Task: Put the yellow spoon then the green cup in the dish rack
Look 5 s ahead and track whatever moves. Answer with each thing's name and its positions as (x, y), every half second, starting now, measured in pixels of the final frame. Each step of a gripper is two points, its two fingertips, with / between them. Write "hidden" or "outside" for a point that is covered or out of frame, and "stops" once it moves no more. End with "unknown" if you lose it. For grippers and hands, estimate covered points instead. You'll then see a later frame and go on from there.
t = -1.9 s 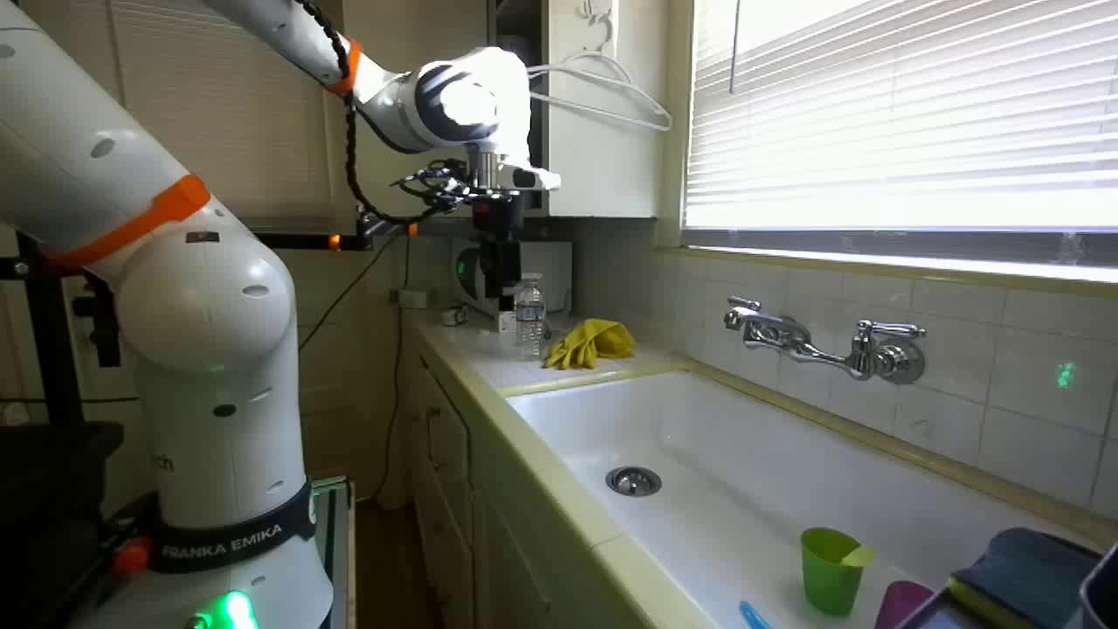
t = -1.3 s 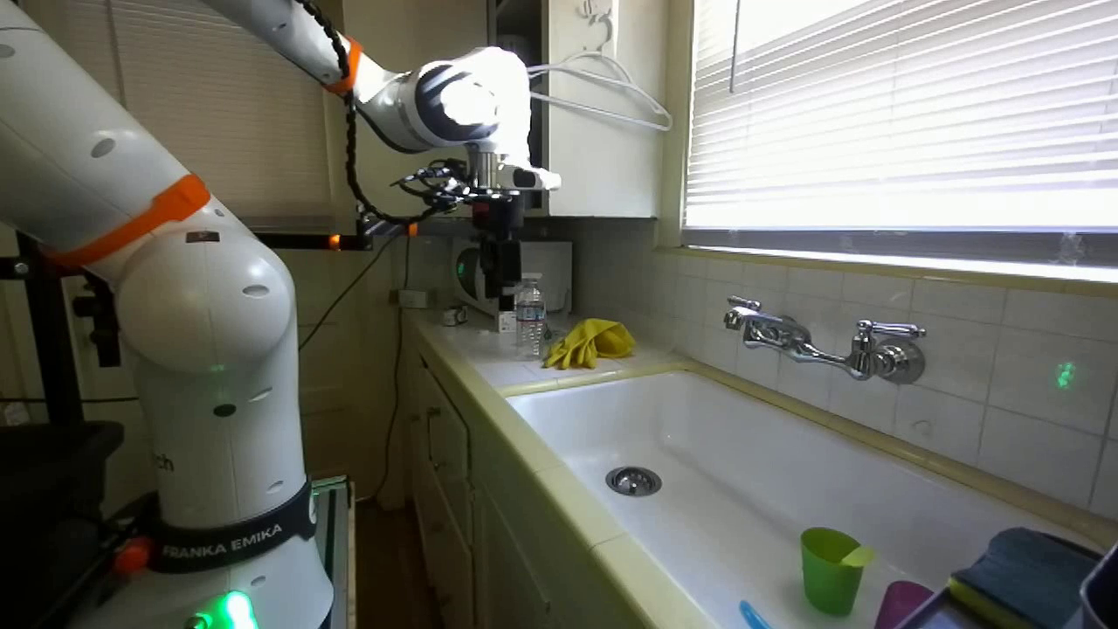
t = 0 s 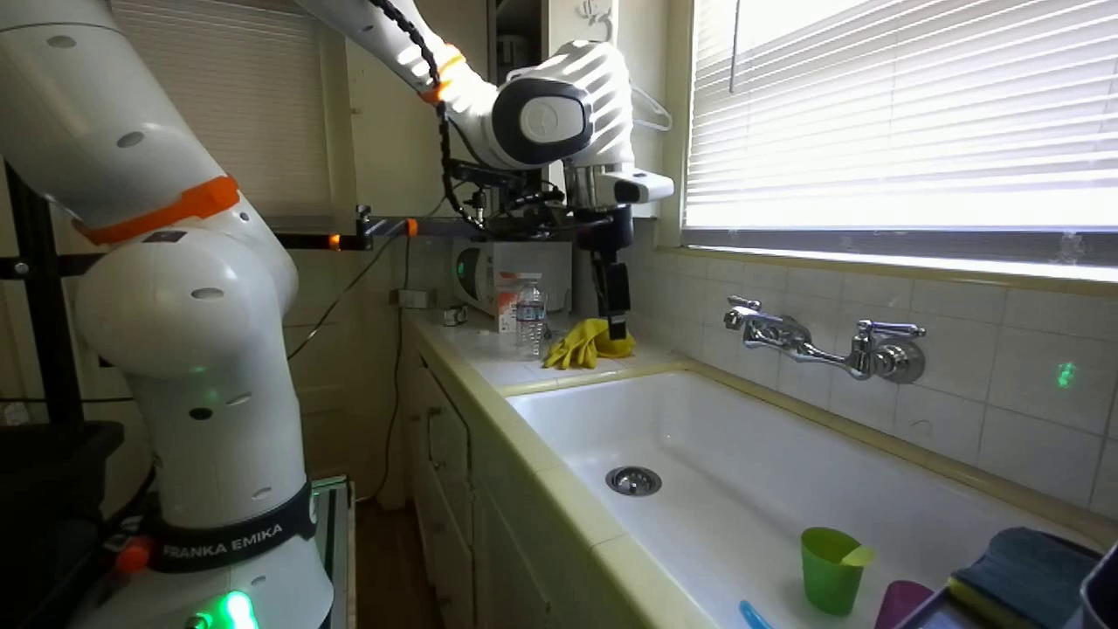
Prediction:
gripper: (618, 339)/(606, 318) (623, 339)/(613, 318) (673, 384)/(667, 360) (721, 417)/(707, 392) (741, 435)/(725, 409) (749, 438)/(735, 412) (799, 480)/(783, 447) (841, 523)/(819, 483) (862, 548)/(835, 506) (874, 563)/(851, 530) (871, 561)/(860, 547)

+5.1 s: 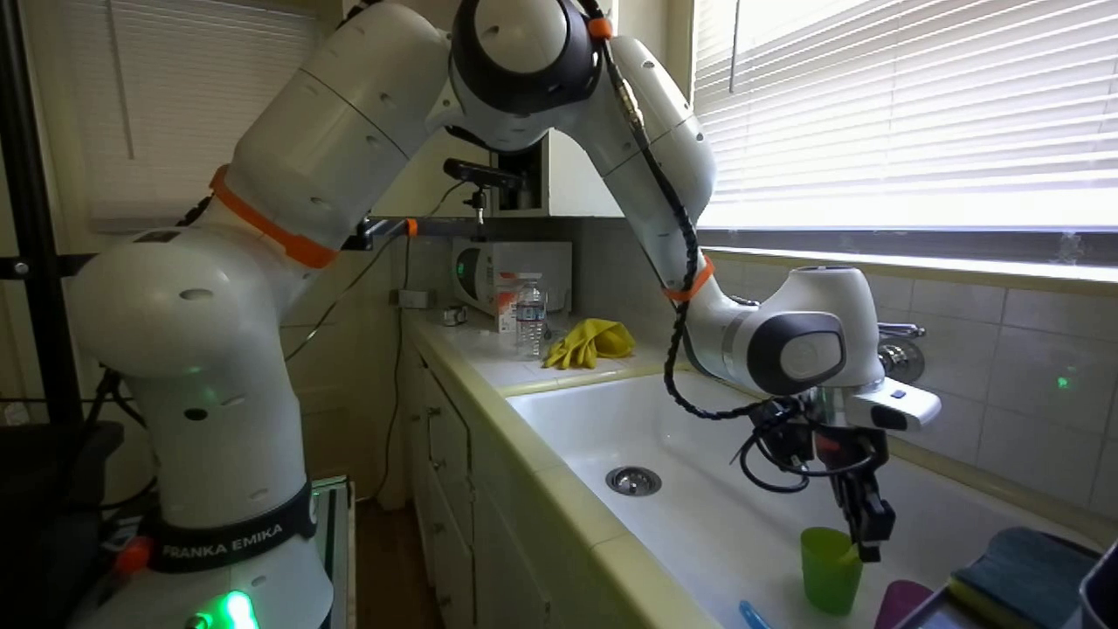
yellow plastic spoon: (844, 570) (846, 557) (849, 524) (871, 476) (894, 430) (927, 383) (968, 333) hidden hidden hidden hidden
gripper: (870, 559)/(862, 549) (873, 544)/(870, 540) (877, 509)/(873, 505) (895, 454)/(891, 451) (916, 406)/(912, 404) (946, 342)/(942, 340) (984, 282)/(980, 281) (1042, 292)/(1038, 291) outside outside outside

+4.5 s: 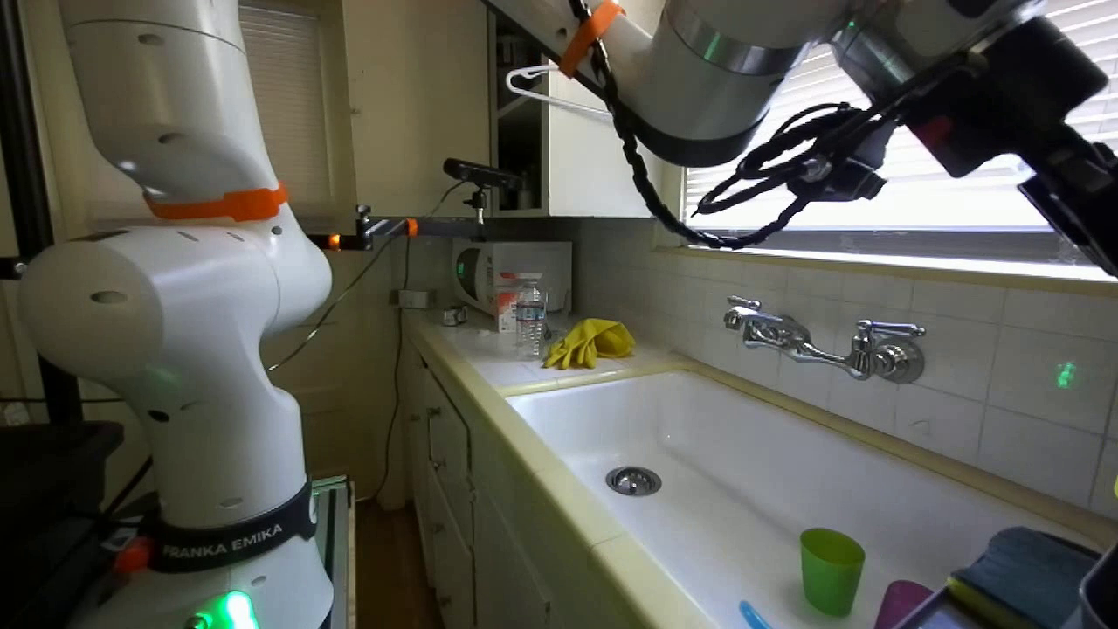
gripper: outside outside outside outside (1097, 380)/(1058, 356) (939, 415)/(914, 386) (877, 472)/(856, 432) (842, 516)/(825, 469) (839, 545)/(821, 495) (841, 546)/(823, 496) (833, 564)/(815, 513)

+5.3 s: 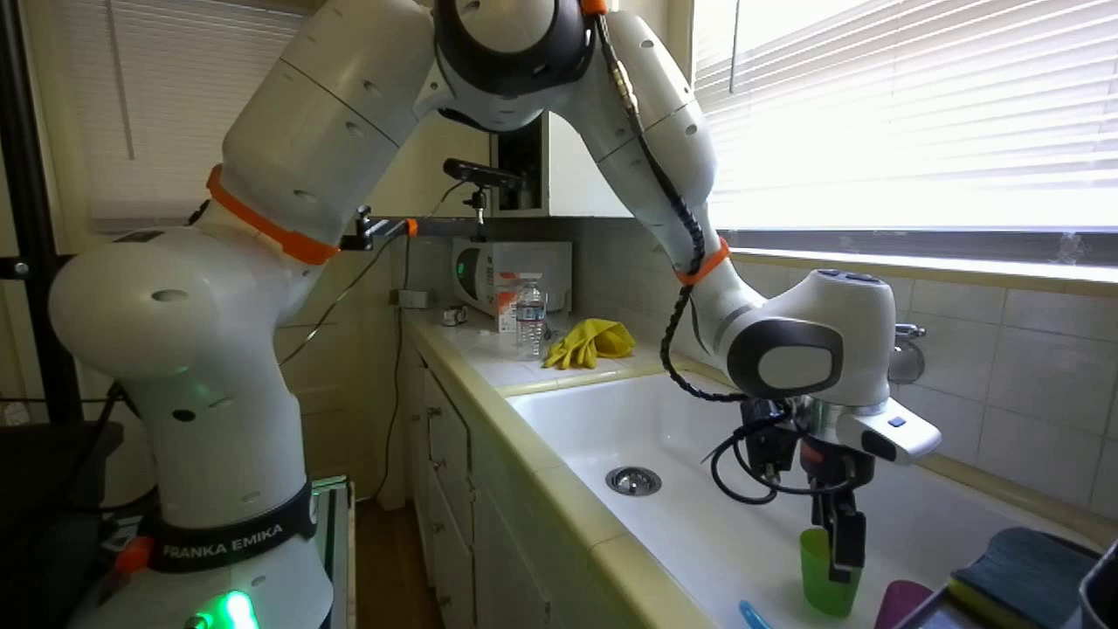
green plastic cup: (832, 570) (832, 570) (831, 570) (831, 565) (839, 542) (834, 489) (824, 460) (834, 440) (847, 421) (922, 389) (996, 365)
gripper: (838, 578)/(819, 526) (839, 589)/(822, 541) (839, 585)/(832, 567) (837, 578)/(836, 576) (846, 553)/(845, 551) (846, 497)/(845, 495) (832, 464)/(831, 462) (834, 453)/(833, 451) (849, 419)/(848, 417) (907, 378)/(907, 376) (979, 358)/(980, 356)

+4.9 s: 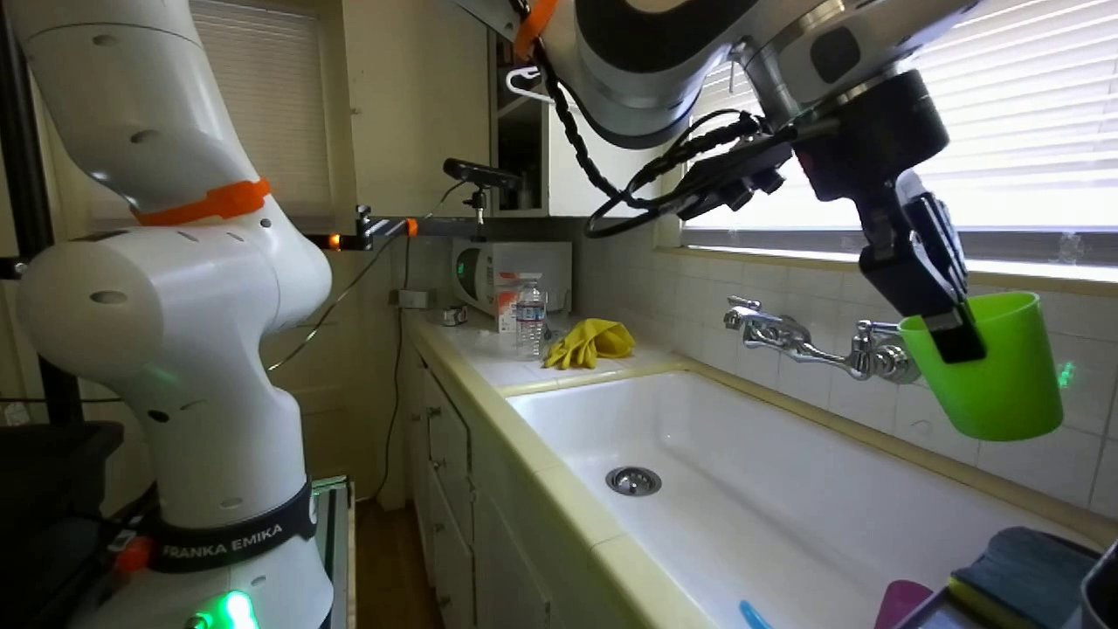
green plastic cup: (989, 365) (1046, 362) (1095, 360) (1103, 358) (1116, 355) hidden hidden hidden hidden hidden hidden
gripper: (968, 359)/(969, 356) (1046, 355)/(1047, 352) (1080, 354)/(1081, 351) (1083, 353)/(1084, 349) outside outside outside outside outside outside outside

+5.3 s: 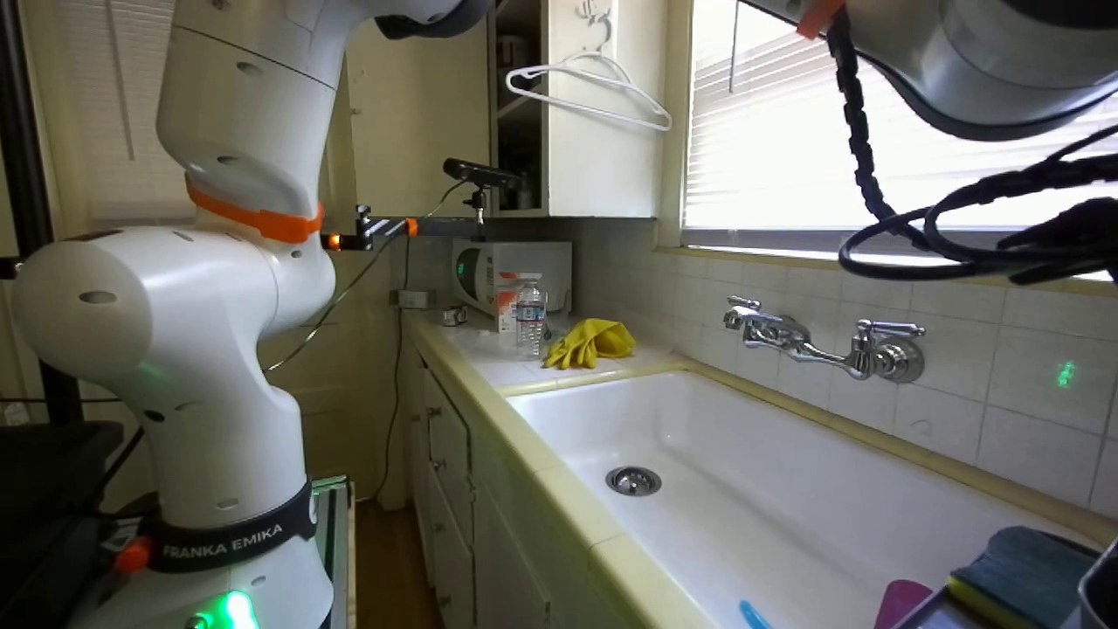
gripper: outside outside outside outside outside outside outside outside (996, 372)/(956, 330) (914, 388)/(867, 348) (884, 398)/(829, 362)

